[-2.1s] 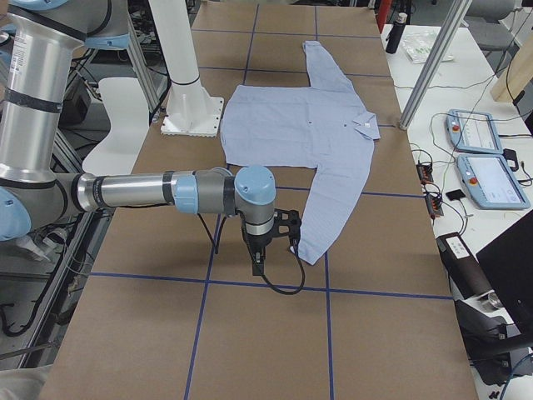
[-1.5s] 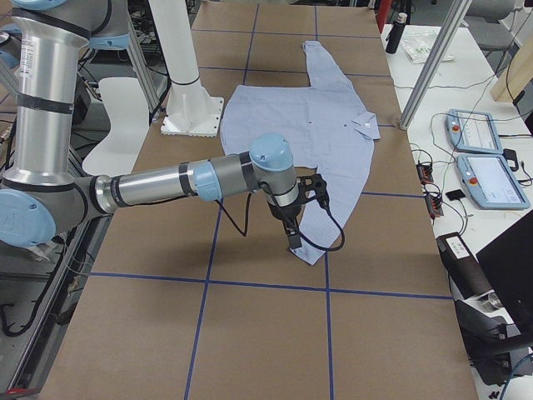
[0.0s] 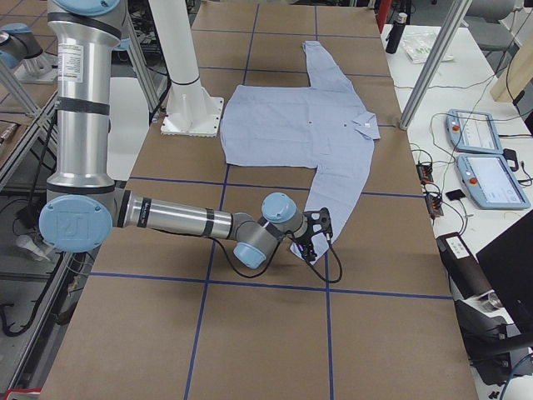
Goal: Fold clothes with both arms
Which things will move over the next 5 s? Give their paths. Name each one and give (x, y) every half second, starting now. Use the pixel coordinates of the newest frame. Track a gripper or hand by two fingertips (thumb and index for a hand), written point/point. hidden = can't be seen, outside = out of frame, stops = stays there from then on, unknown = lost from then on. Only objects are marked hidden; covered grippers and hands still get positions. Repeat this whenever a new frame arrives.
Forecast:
robot's right gripper: (312, 233)/(315, 255) (311, 245)/(313, 265) (317, 251)/(318, 266) (314, 251)/(316, 265) (312, 255)/(313, 268) (314, 257)/(316, 267) (316, 255)/(317, 264) (314, 257)/(315, 265) (312, 259)/(314, 268) (316, 256)/(317, 264) (316, 256)/(317, 261)

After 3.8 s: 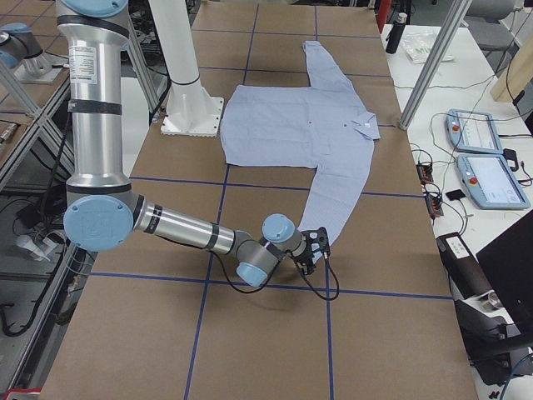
robot's right gripper: (312, 258)/(313, 268) (315, 257)/(316, 266) (316, 255)/(317, 262) (315, 258)/(315, 259) (314, 256)/(314, 256) (312, 250)/(315, 263) (311, 252)/(314, 268) (313, 255)/(315, 266) stops

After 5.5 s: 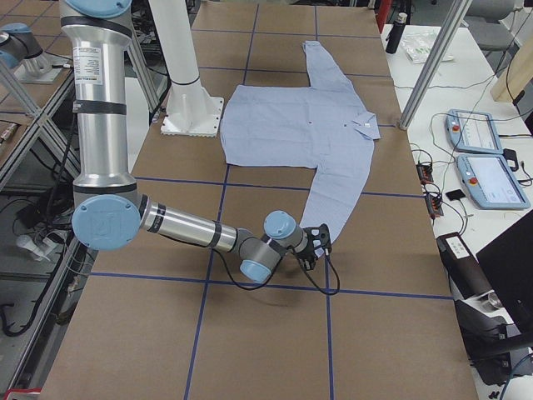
light blue long-sleeved shirt: (308, 138) (308, 138) (308, 138) (308, 138) (308, 138) (308, 138) (308, 138) (308, 137) (308, 135) (306, 129) (305, 124)
robot's right gripper: (316, 259)/(316, 259) (316, 251)/(316, 251) (312, 235)/(312, 248) (299, 235)/(298, 250) (294, 240)/(293, 255) (294, 240)/(293, 253) (294, 243)/(294, 252) (294, 245)/(294, 246) (304, 209)/(304, 209) (326, 143)/(326, 144) (342, 96)/(342, 96)

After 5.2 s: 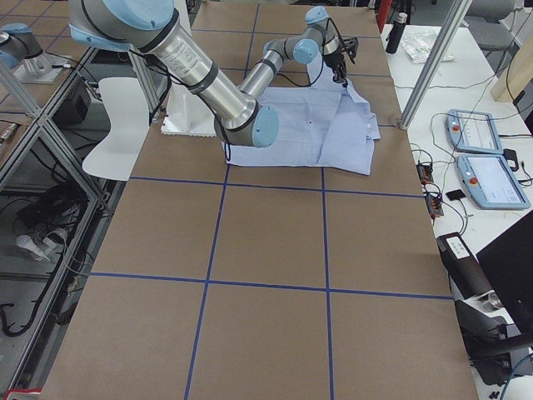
robot's left gripper: outside outside outside outside outside outside/(311, 1) (316, 16)/(313, 23) (315, 30)/(312, 36) (310, 39)/(308, 44) (306, 42)/(305, 45) (306, 42)/(305, 45)
robot's right gripper: (347, 84)/(347, 84) (346, 73)/(346, 74) (330, 80)/(330, 83) (333, 69)/(331, 78) (340, 66)/(339, 77) (334, 95)/(339, 111) (321, 144)/(331, 165) (311, 167)/(318, 192) stops

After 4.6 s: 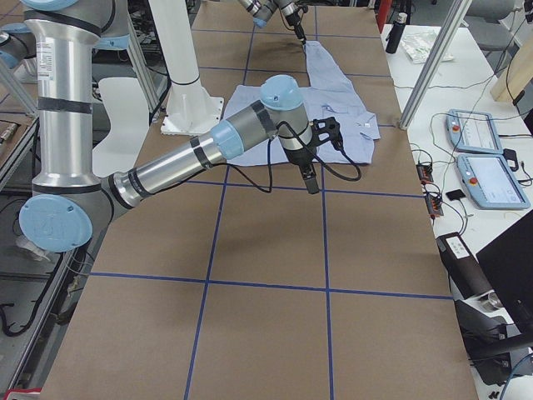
robot's left gripper: (306, 43)/(305, 46) (306, 42)/(306, 45) (307, 43)/(306, 45) (307, 44)/(307, 44) (316, 44)/(316, 44) (331, 55)/(331, 55) (329, 77)/(329, 77) (329, 101)/(329, 101) (323, 117)/(324, 123) (319, 108)/(317, 118) (300, 76)/(296, 84)
robot's right gripper: (308, 168)/(315, 192) (308, 166)/(315, 191) (308, 166)/(315, 191) (308, 167)/(316, 191) (308, 168)/(315, 193) (308, 169)/(315, 193) (308, 171)/(315, 195) (308, 172)/(315, 197) (309, 173)/(315, 198) (311, 163)/(316, 188) (298, 134)/(299, 157)

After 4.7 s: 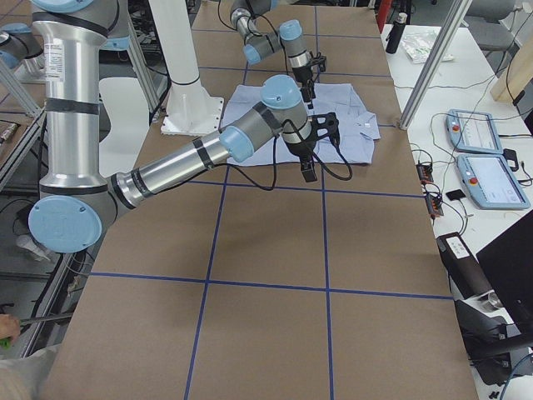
human hand: (18, 323)/(14, 338) outside outside outside outside (12, 260)/(6, 263) (27, 240)/(26, 243) (42, 221)/(47, 223) (52, 208)/(60, 210) outside outside
robot's left gripper: (314, 99)/(311, 109) (295, 67)/(290, 75) (273, 58)/(270, 64) (250, 69)/(249, 77) (244, 75)/(243, 83) (243, 80)/(243, 86) (243, 82)/(243, 86) stops
robot's right gripper: (310, 155)/(314, 180) (290, 128)/(290, 150) (260, 127)/(257, 147) (243, 133)/(239, 151) (236, 132)/(232, 150) stops

